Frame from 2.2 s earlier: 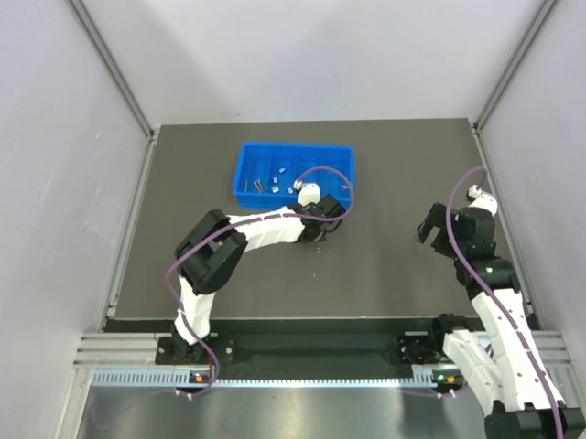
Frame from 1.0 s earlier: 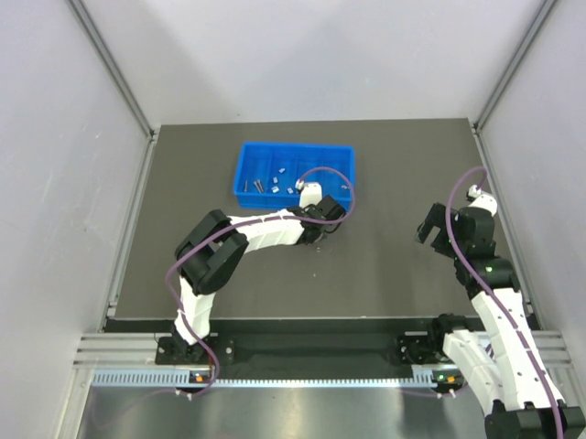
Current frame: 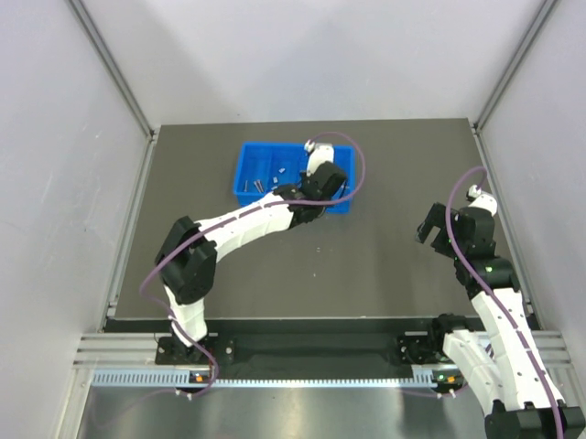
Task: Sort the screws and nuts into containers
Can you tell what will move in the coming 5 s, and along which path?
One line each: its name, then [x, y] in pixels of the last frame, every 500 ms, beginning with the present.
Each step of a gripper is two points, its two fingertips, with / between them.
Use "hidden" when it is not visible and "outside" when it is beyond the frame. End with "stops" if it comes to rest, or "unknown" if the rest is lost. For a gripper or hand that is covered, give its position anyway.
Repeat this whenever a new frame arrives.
steel hex nut: [318, 249] [318, 249] [318, 249] [318, 249] [318, 249] hidden hidden hidden [401, 269] [407, 270] [410, 269]
robot's left gripper: [317, 193]/[319, 193] [330, 173]/[332, 173] [322, 174]/[343, 177] [293, 195]/[319, 197] [305, 235]/[327, 238] [308, 244]/[328, 247] [313, 248]/[322, 249] [317, 245]/[318, 245] [307, 218]/[315, 219] [280, 227]/[303, 228] [261, 232]/[285, 231]
robot's right gripper: [420, 228]/[452, 240] [421, 228]/[453, 240] [421, 228]/[452, 240] [420, 228]/[452, 240] [422, 227]/[453, 239] [422, 227]/[453, 239] [422, 227]/[453, 239] [422, 227]/[453, 239] [420, 227]/[451, 240] [408, 244]/[432, 258] [406, 259]/[422, 268]

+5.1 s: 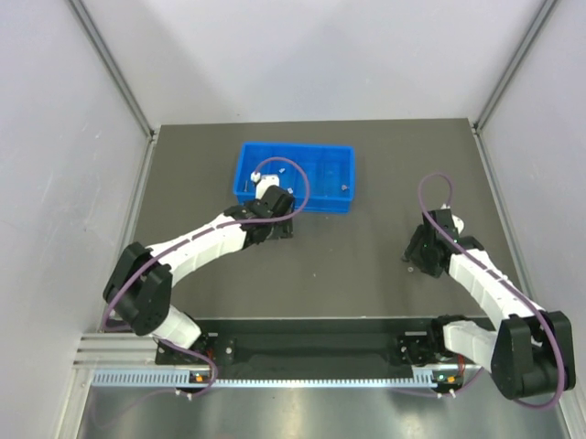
robot's right gripper: [406, 260]/[421, 268] [408, 265]/[419, 270] [407, 265]/[415, 269] [406, 266]/[414, 269] [406, 271]/[415, 275] [407, 269]/[414, 272] [407, 266]/[413, 268] [407, 267]/[413, 269] [407, 270]/[413, 273] stops

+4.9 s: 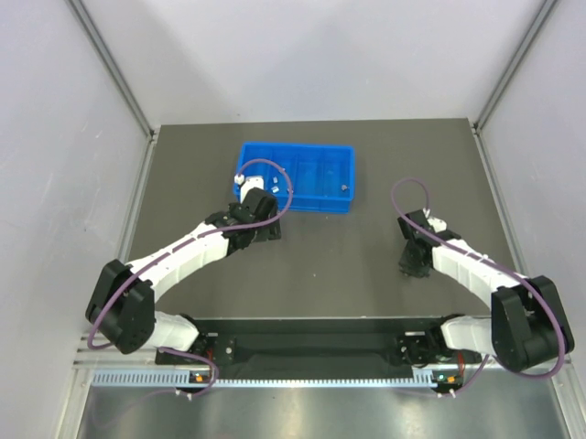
robot's left gripper: [249, 233]/[274, 231] [242, 232]/[266, 228] [226, 231]/[249, 224] [212, 236]/[235, 223] [200, 242]/[220, 228] [200, 237]/[215, 225] [205, 234]/[212, 229] [207, 232]/[212, 229] [207, 233]/[211, 230] [211, 234]/[214, 232] [215, 231]/[220, 228]
robot's right gripper: [407, 271]/[410, 272] [373, 212]/[376, 212] [312, 165]/[315, 165] [296, 171]/[321, 166] [326, 169]/[356, 167] [353, 182]/[383, 183] [366, 175]/[398, 179] [378, 172]/[412, 177] [378, 175]/[412, 180] stops

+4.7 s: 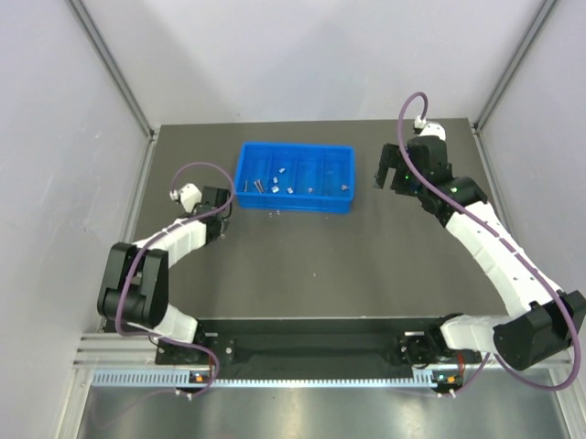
steel hex nut: [223, 236] hidden hidden hidden hidden hidden hidden hidden [302, 190] stops
robot's left gripper: [212, 232]/[215, 230] [218, 239]/[228, 232] [220, 242]/[229, 237] [221, 240]/[227, 237] [222, 241]/[225, 239] [246, 207]/[250, 206] [301, 173]/[304, 172] [301, 179]/[305, 178] [286, 176]/[305, 173] [214, 203]/[234, 195] [215, 227]/[230, 221]
robot's right gripper: [378, 176]/[412, 181] [378, 180]/[411, 185] [377, 183]/[410, 188] [379, 184]/[412, 190] [379, 184]/[412, 190] [395, 184]/[427, 193] [414, 187]/[446, 199] [415, 191]/[448, 202] [412, 192]/[445, 203] [407, 199]/[440, 207] [407, 199]/[440, 207]

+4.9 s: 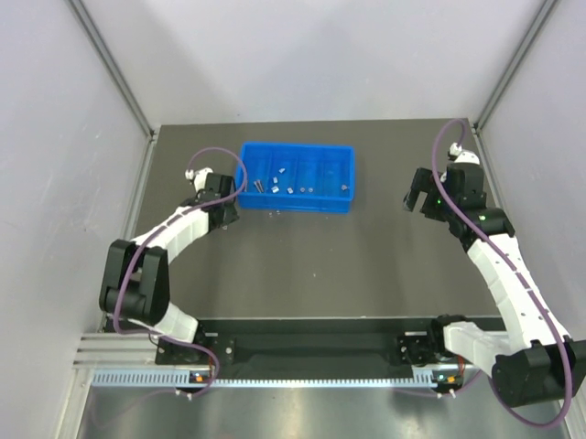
robot's left gripper: [213, 225]/[229, 219] [219, 231]/[230, 227] [223, 228]/[227, 226] [223, 230]/[226, 228] [247, 196]/[250, 195] [297, 181]/[299, 181] [284, 172]/[297, 170] [207, 206]/[221, 200] [215, 221]/[229, 219] [222, 222]/[227, 221] [223, 223]/[228, 223]

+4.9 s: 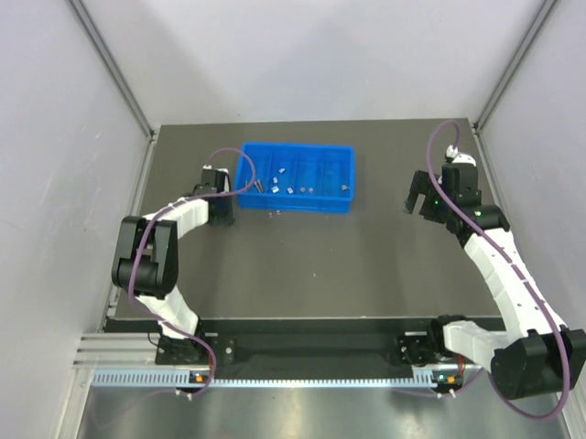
robot's left gripper: [224, 225]/[229, 224] [225, 220]/[226, 220] [232, 222]/[232, 222] [240, 199]/[254, 197] [224, 228]/[236, 227] [228, 236]/[239, 234] [232, 237]/[237, 236] [237, 237]/[239, 237] [254, 236]/[255, 236] [319, 163]/[320, 163] [326, 177]/[335, 178]

